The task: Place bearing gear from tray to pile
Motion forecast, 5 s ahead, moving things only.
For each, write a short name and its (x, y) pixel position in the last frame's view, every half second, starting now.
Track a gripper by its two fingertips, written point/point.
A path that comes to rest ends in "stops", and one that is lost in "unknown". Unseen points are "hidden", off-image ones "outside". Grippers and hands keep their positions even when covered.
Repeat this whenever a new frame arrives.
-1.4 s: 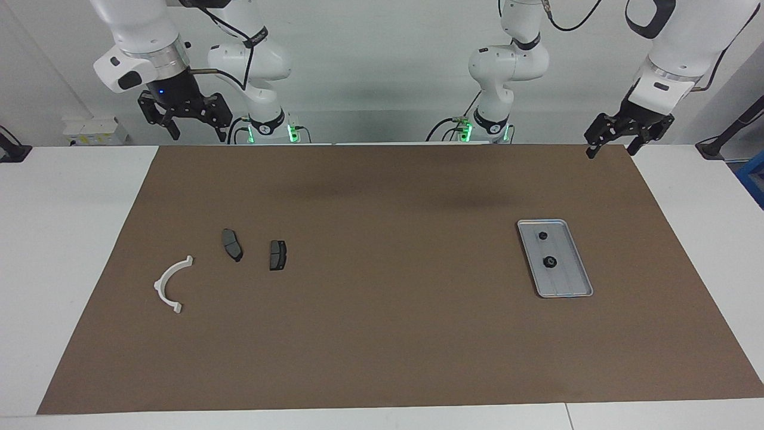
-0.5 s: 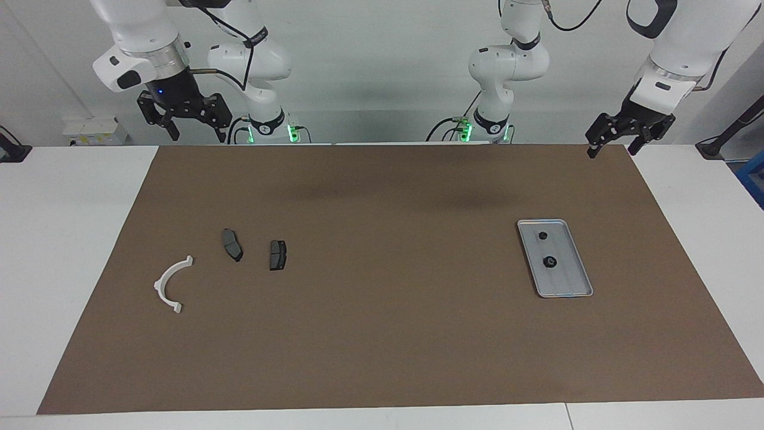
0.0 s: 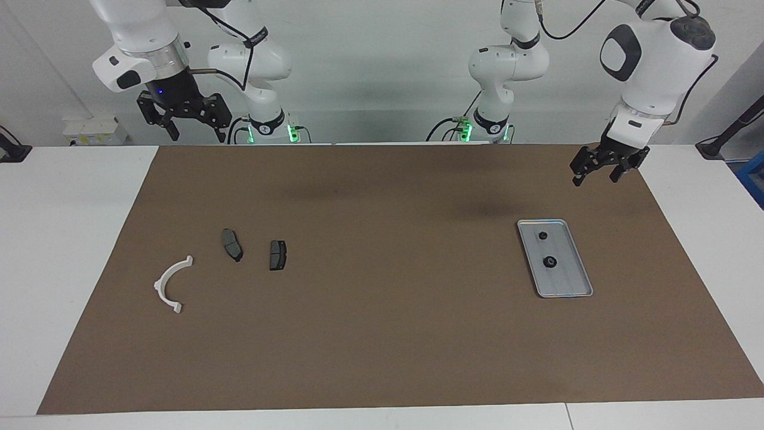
small black bearing gear: (543, 235) (543, 235) (543, 235) (543, 235) (543, 235) (543, 235) (543, 235) (543, 235) (554, 229) (491, 227) (438, 238)
robot's left gripper: (580, 183)/(614, 179) (561, 211)/(592, 205) (555, 226)/(584, 220) (550, 234)/(579, 228) (542, 237)/(570, 231) (537, 237)/(562, 232) (538, 238)/(556, 233) (543, 237)/(550, 236) (559, 230)/(566, 228) (494, 231)/(501, 227) (425, 245)/(431, 242)
robot's right gripper: (178, 137)/(221, 139) (178, 137)/(221, 139) (177, 137)/(221, 139) (177, 135)/(220, 136) (176, 134)/(220, 136) (176, 134)/(220, 136) (178, 134)/(222, 135) (180, 134)/(223, 135) (182, 134)/(225, 135) (183, 159)/(224, 160) (189, 188)/(227, 189)

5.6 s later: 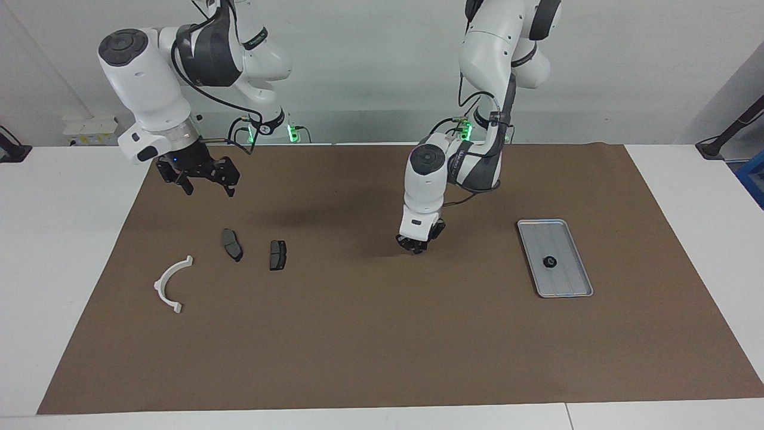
robot's left gripper: (416, 253)/(423, 249) (418, 261)/(444, 247) (503, 281)/(529, 265) (567, 273)/(594, 258) (539, 260)/(565, 247) (536, 256)/(563, 246) (547, 254)/(575, 245) (550, 245)/(578, 236) (542, 245)/(572, 240) (547, 248)/(578, 245) (544, 256)/(571, 252)
robot's right gripper: (192, 192)/(230, 194) (193, 192)/(232, 194) (257, 187)/(292, 194) (343, 197)/(375, 206) (390, 217)/(420, 227) (397, 232)/(426, 243) (401, 238)/(429, 250) (404, 242)/(430, 252) (411, 247)/(432, 255) (419, 252)/(428, 255) (419, 252)/(426, 254)

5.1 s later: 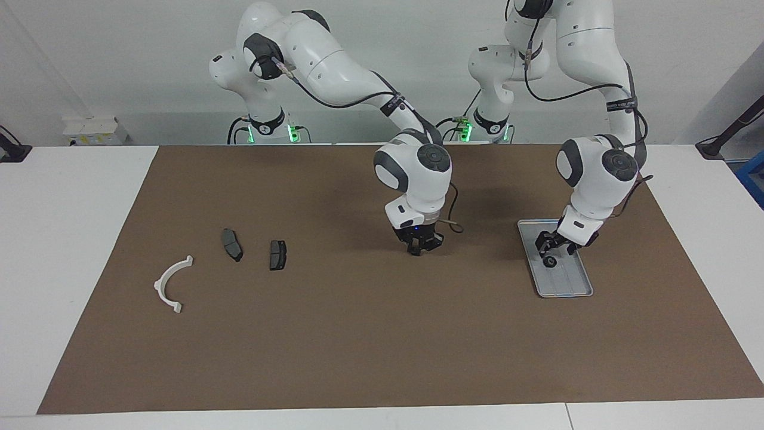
small black bearing gear: (413, 251) (319, 254) (219, 280) (214, 296) (217, 302) stops
larger black bearing gear: (549, 262) (549, 262) (549, 262) (550, 262) (555, 260) (517, 250) (445, 241) (422, 246) stops
robot's left gripper: (544, 256)/(570, 253) (542, 259)/(567, 256) (545, 261)/(561, 259) (548, 261)/(558, 260) (554, 258)/(565, 257) (517, 252)/(528, 249) (431, 237)/(442, 234) (414, 251)/(424, 247) (413, 256)/(441, 245) (494, 266)/(524, 253) (597, 247)/(630, 236)
robot's right gripper: (411, 251)/(419, 254) (306, 248)/(317, 249) (214, 283)/(225, 282) (211, 301)/(220, 300) (212, 304)/(223, 303) (212, 258)/(253, 252) (208, 242)/(250, 236) (208, 242)/(250, 236) (208, 241)/(250, 236) (303, 220)/(340, 224) (377, 219)/(410, 228)

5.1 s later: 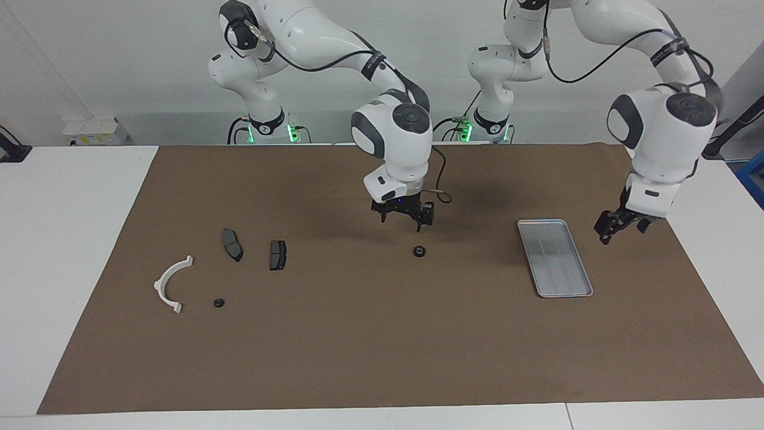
larger black bearing gear: (419, 251) (419, 251) (419, 251) (419, 251) (419, 251) (413, 252) (386, 256) (296, 274) (250, 300) stops
robot's left gripper: (608, 240)/(642, 228) (612, 169)/(648, 159) (576, 139)/(615, 134) (590, 138)/(628, 133) (611, 134)/(647, 128) (615, 137)/(652, 130) (609, 141)/(646, 134) (602, 170)/(638, 164) (604, 171)/(641, 165) (596, 164)/(632, 158) (593, 161)/(629, 156)
robot's right gripper: (386, 221)/(418, 230) (404, 238)/(435, 247) (409, 240)/(439, 249) (405, 246)/(435, 255) (411, 249)/(430, 254) (415, 250)/(426, 254) (389, 255)/(400, 259) (281, 274)/(295, 273) (242, 299)/(256, 298) (246, 302)/(260, 300) (230, 297)/(266, 294)

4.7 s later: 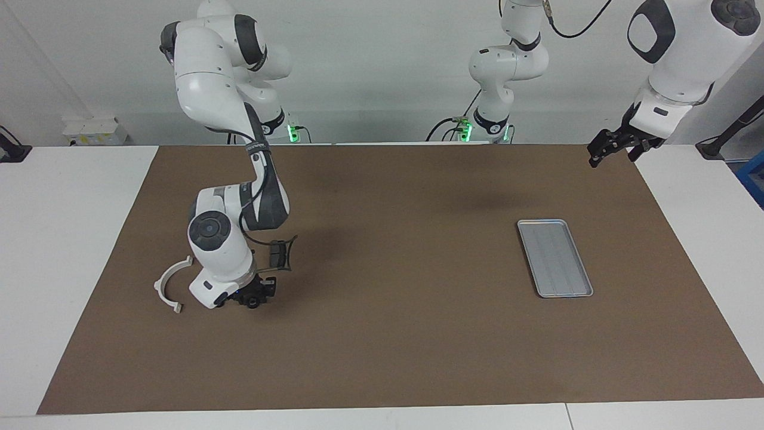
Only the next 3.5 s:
robot's left gripper: (595, 164)/(631, 158) (590, 160)/(625, 154) (571, 159)/(606, 157) (564, 159)/(600, 157) (564, 155)/(600, 153) (566, 155)/(602, 153) (577, 156)/(613, 155) (577, 157)/(614, 156)
robot's right gripper: (243, 301)/(263, 300) (227, 294)/(265, 292) (214, 289)/(252, 287) (203, 250)/(244, 249) (197, 156)/(240, 155) (196, 144)/(239, 143) stops

